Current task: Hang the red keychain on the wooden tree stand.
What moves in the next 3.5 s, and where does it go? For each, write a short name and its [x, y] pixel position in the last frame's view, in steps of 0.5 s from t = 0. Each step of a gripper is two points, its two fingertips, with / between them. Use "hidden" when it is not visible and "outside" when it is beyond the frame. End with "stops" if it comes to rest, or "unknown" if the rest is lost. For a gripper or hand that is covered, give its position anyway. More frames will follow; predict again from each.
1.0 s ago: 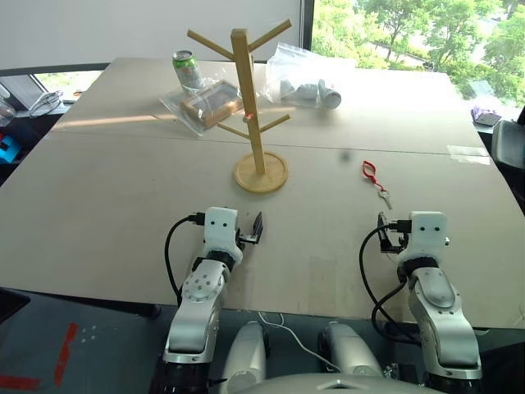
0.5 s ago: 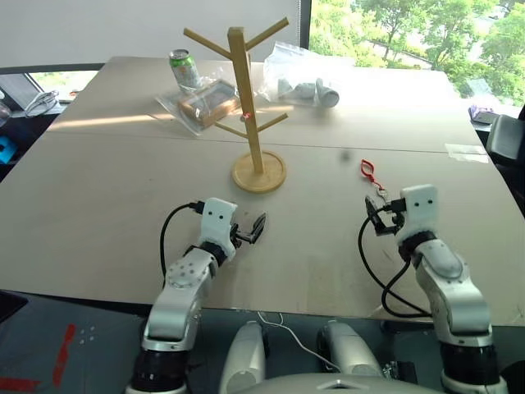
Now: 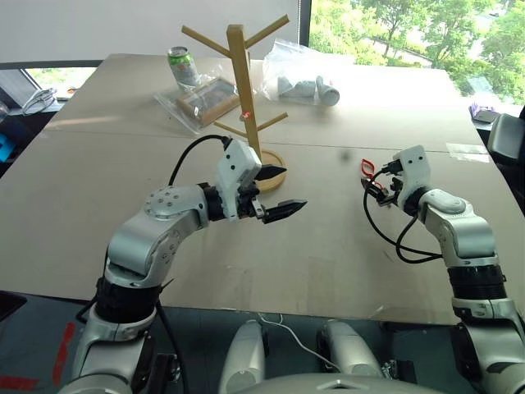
key with red loop keychain: [375, 182] [373, 182] [368, 183] [311, 165] [273, 142] [263, 135] [257, 134] [253, 135]
left gripper: [308, 202]/[287, 169] [308, 203]/[288, 170] [301, 201]/[280, 170] [251, 175]/[225, 155] [216, 161]/[187, 148] [215, 154]/[185, 141] stops
right gripper: [361, 178]/[394, 168] [365, 180]/[377, 175] [362, 182]/[366, 179] [310, 159]/[314, 155] [275, 135]/[279, 131] [265, 130]/[269, 126] [259, 129]/[263, 125] [256, 130]/[260, 126]

